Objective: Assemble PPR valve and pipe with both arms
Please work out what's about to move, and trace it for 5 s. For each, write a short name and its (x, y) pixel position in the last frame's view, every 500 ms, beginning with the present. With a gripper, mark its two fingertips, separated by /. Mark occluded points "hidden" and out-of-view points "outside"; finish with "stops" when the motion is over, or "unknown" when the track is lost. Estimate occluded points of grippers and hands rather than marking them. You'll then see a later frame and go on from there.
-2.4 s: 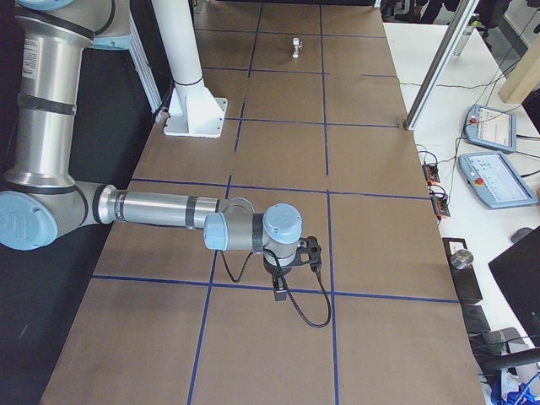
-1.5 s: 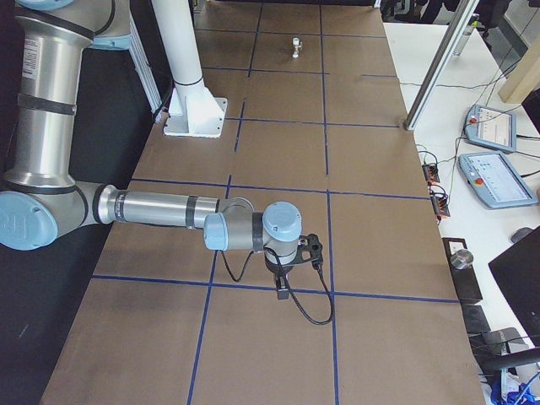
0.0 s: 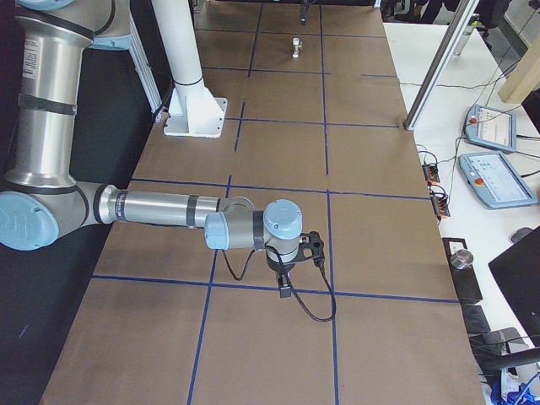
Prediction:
white PPR valve: (296, 47) (296, 47) (296, 47) (296, 47) (296, 47) (296, 47) (297, 49) (298, 50) (299, 54) (298, 82) (296, 97)
robot's left gripper: (304, 21)/(302, 28) (301, 35)/(300, 42) (297, 39)/(297, 46) (296, 42)/(296, 48) (296, 43)/(296, 48) (295, 44)/(295, 47) (295, 43)/(294, 46) (297, 40)/(297, 43) (298, 49)/(299, 52) (297, 76)/(299, 80) (296, 96)/(298, 100)

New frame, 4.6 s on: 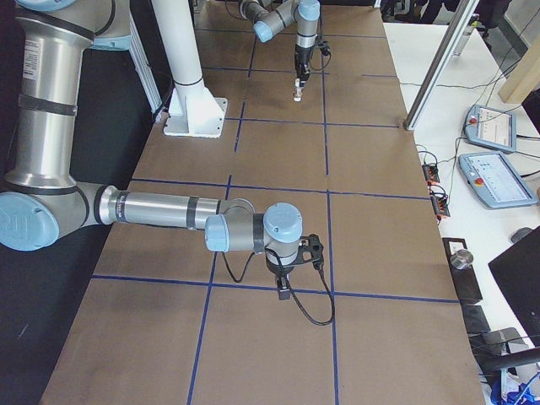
white PPR valve: (298, 89) (295, 99) (292, 109) stops
robot's left gripper: (298, 82)/(300, 86) (294, 100)/(297, 105) (292, 108)/(294, 112) (291, 103)/(296, 113) (293, 95)/(298, 106) (298, 64)/(299, 74) (304, 27)/(299, 36) outside/(300, 4) outside stops
robot's right gripper: (278, 264)/(282, 293) (278, 264)/(282, 293) (277, 264)/(282, 293) (277, 264)/(282, 293) (277, 265)/(282, 293) (279, 261)/(284, 290) (288, 248)/(296, 275) (299, 211)/(306, 236) (292, 193)/(296, 215) (279, 206)/(284, 227) (277, 217)/(282, 238)

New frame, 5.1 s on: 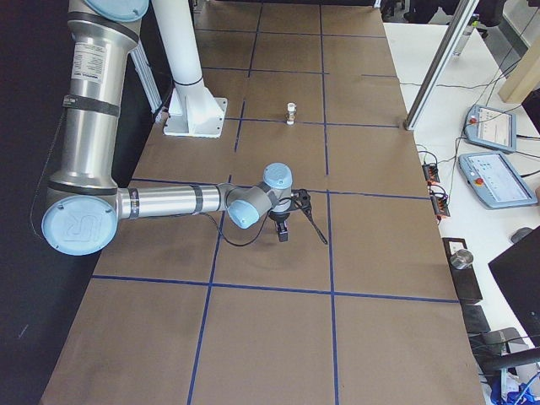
small metal pipe fitting: (281, 228) (282, 228) (282, 229) (285, 221) (290, 183) (296, 143) (299, 119) (298, 110) (298, 102) (295, 100) (291, 100)
robot's right gripper: (277, 218)/(282, 239) (279, 216)/(284, 236) (282, 224)/(284, 231) (284, 218)/(286, 224) (297, 190)/(299, 196) (303, 140)/(304, 145) (299, 103)/(297, 107) (301, 91)/(297, 94) (300, 95)/(297, 98) (295, 98)/(291, 101) (293, 99)/(289, 102)

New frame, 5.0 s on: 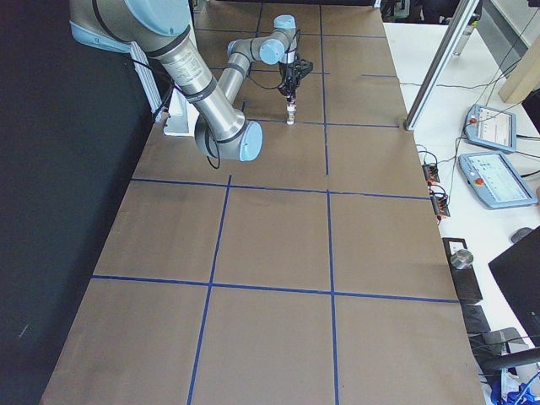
robot's right gripper: (293, 99)/(289, 102) (292, 100)/(289, 103) (291, 102)/(288, 105) (291, 102)/(287, 105) (294, 98)/(284, 107) (301, 94)/(291, 105) (323, 112)/(318, 125) (340, 159)/(344, 178) (326, 214)/(336, 238) (283, 253)/(291, 281) (274, 259)/(278, 288)

